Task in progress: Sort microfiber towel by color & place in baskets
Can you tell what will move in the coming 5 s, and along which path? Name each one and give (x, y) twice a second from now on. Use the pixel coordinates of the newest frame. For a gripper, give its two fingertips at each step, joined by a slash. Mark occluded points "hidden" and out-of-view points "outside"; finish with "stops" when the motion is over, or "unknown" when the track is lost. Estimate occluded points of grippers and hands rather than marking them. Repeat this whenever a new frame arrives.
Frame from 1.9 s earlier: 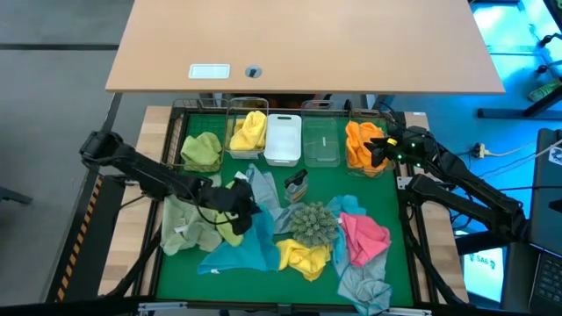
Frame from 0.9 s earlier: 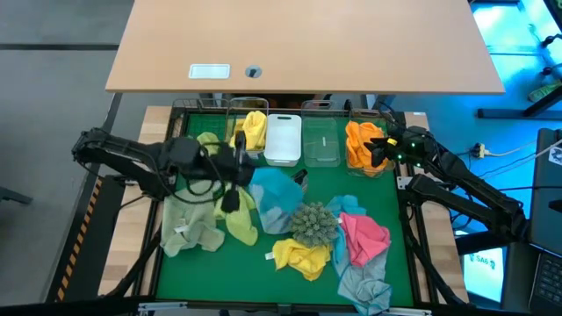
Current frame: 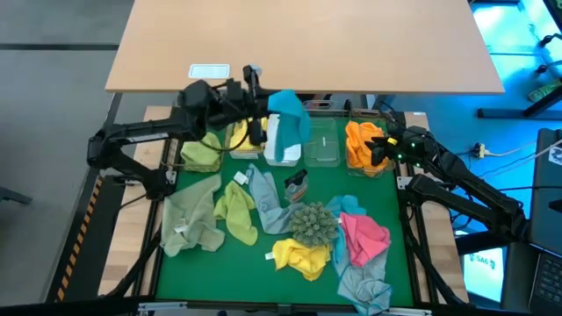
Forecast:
teal towel: (291, 121) (303, 110) (316, 104) (330, 101) (330, 103) (332, 94) (326, 103) (318, 119) (317, 126) (317, 134) (318, 139)
robot's left gripper: (288, 94)/(288, 94) (305, 80)/(305, 80) (317, 86)/(317, 86) (334, 78)/(334, 78) (339, 71)/(339, 71) (337, 68)/(337, 68) (338, 74)/(338, 74) (339, 86)/(339, 86) (321, 107)/(321, 107) (327, 120)/(327, 120) (325, 119)/(327, 123)

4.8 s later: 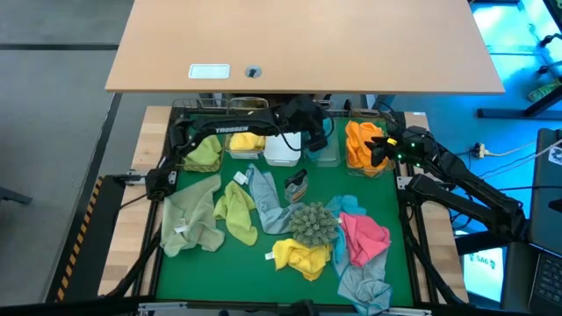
robot's left gripper: (326, 121)/(326, 122) (325, 115)/(328, 121) (318, 117)/(321, 124) (324, 137)/(325, 142) (323, 116)/(324, 124) (286, 116)/(286, 124) (245, 149)/(245, 157) (238, 194)/(239, 201) (230, 205)/(232, 212) (232, 202)/(236, 211) (229, 198)/(233, 206)
robot's right gripper: (365, 142)/(371, 139) (365, 142)/(371, 139) (365, 142)/(371, 139) (365, 142)/(371, 139) (359, 152)/(362, 147) (359, 158)/(359, 152) (347, 168)/(346, 161) (343, 177)/(341, 169) stops

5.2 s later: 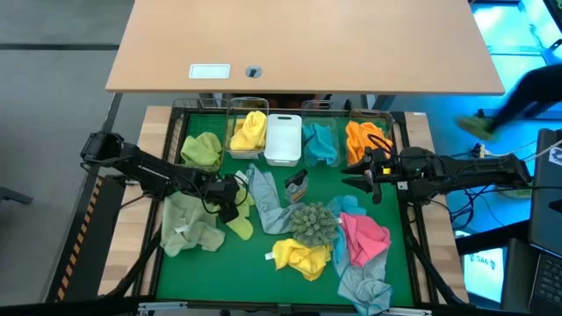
lime green towel: (237, 210) (241, 210) (247, 210) (240, 186) (223, 153) (207, 144) (198, 143) (200, 149) stops
robot's left gripper: (229, 198)/(233, 206) (239, 203)/(240, 204) (249, 203)/(249, 203) (245, 178)/(245, 179) (214, 140)/(214, 140) (187, 128)/(188, 128) (191, 140)/(191, 141) (192, 142)/(197, 144) (192, 137)/(199, 139) (205, 141)/(211, 144) (207, 144)/(213, 148)
robot's right gripper: (342, 180)/(341, 172) (342, 180)/(341, 172) (342, 183)/(341, 174) (343, 185)/(342, 176) (343, 185)/(342, 176) (343, 185)/(342, 176) (343, 184)/(342, 176) (343, 185)/(342, 176) (343, 188)/(342, 180) (349, 203)/(346, 197) (356, 235)/(355, 230)

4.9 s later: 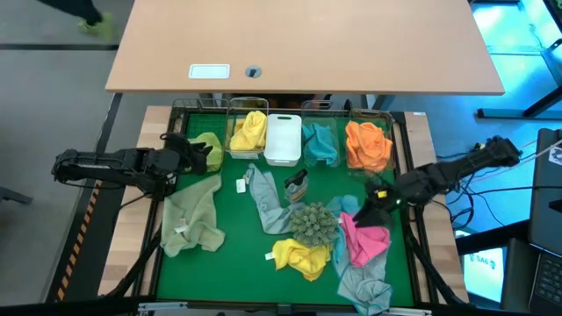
pink towel: (364, 238) (364, 238) (364, 238) (364, 238) (362, 239) (359, 223) (354, 196) (345, 173) (330, 156) (310, 139) (290, 126)
robot's right gripper: (355, 227)/(353, 222) (358, 246)/(361, 239) (358, 246)/(361, 238) (360, 243)/(361, 242) (361, 244)/(361, 244) (359, 231)/(359, 231) (359, 193)/(359, 193) (363, 176)/(363, 175) (344, 160)/(344, 160) (321, 130)/(321, 130) (294, 122)/(294, 122)

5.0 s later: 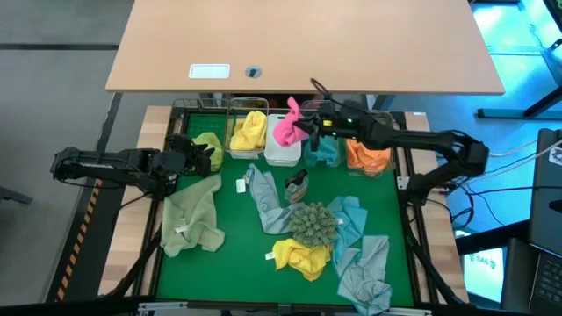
pink towel: (290, 126) (285, 130) (284, 132) (282, 134) (282, 137) (282, 139) stops
robot's left gripper: (209, 146)/(215, 150) (209, 146)/(215, 150) (211, 148)/(217, 152) (213, 149)/(219, 153) (214, 151)/(220, 155) (221, 167)/(225, 172) (216, 203)/(216, 208) (199, 215)/(201, 220) (201, 219)/(203, 226) (203, 214)/(205, 221) (204, 214)/(207, 221)
robot's right gripper: (294, 122)/(294, 122) (289, 126)/(289, 126) (283, 135)/(283, 135) (287, 129)/(287, 129) (286, 132)/(288, 128) (287, 130)/(291, 122) (297, 126)/(300, 117) (305, 131)/(308, 122) (319, 136)/(322, 126) (319, 168)/(318, 156) (325, 194)/(322, 181)

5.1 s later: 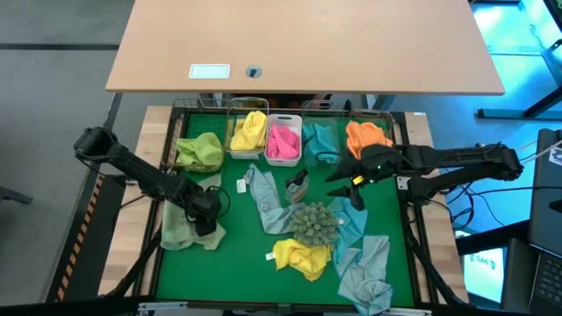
pale sage green towel: (191, 216) (196, 215) (198, 214) (212, 209) (223, 186) (205, 134) (191, 115) (195, 126) (204, 137) stops
robot's left gripper: (204, 214)/(207, 221) (211, 211)/(214, 218) (215, 214)/(216, 215) (226, 214)/(226, 214) (225, 173)/(225, 173) (197, 112)/(197, 112) (175, 95)/(175, 95) (186, 112)/(186, 112) (200, 133)/(200, 133) (200, 138)/(203, 139) (198, 137)/(205, 139)
robot's right gripper: (327, 195)/(325, 182) (333, 208)/(332, 195) stops

